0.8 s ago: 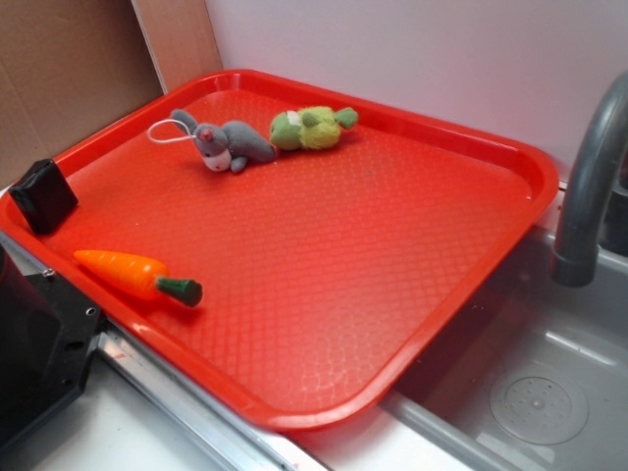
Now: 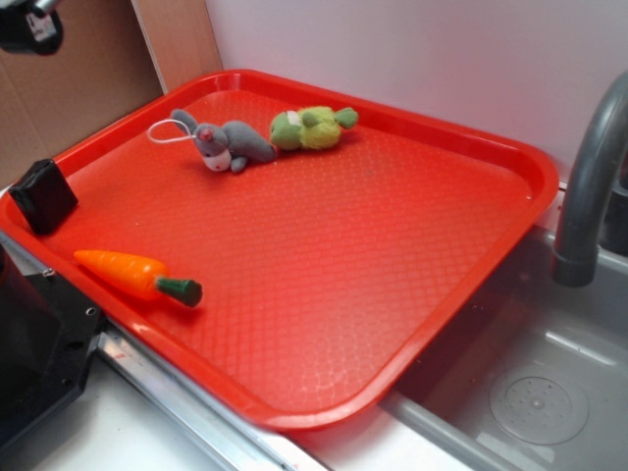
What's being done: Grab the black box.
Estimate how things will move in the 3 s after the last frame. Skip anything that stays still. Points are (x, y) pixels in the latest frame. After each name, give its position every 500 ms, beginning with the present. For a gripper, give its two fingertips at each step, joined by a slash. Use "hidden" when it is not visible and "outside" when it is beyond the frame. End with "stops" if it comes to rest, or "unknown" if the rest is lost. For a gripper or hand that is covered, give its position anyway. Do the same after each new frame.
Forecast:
black box: (43, 196) (43, 196) (43, 196) (43, 196) (43, 196) (43, 196) (78, 121)
robot's right gripper: outside/(49, 26) outside/(32, 91) (4, 146)/(67, 149) (23, 163)/(85, 167) outside/(61, 172) (29, 186)/(82, 190) (64, 140)/(99, 146)

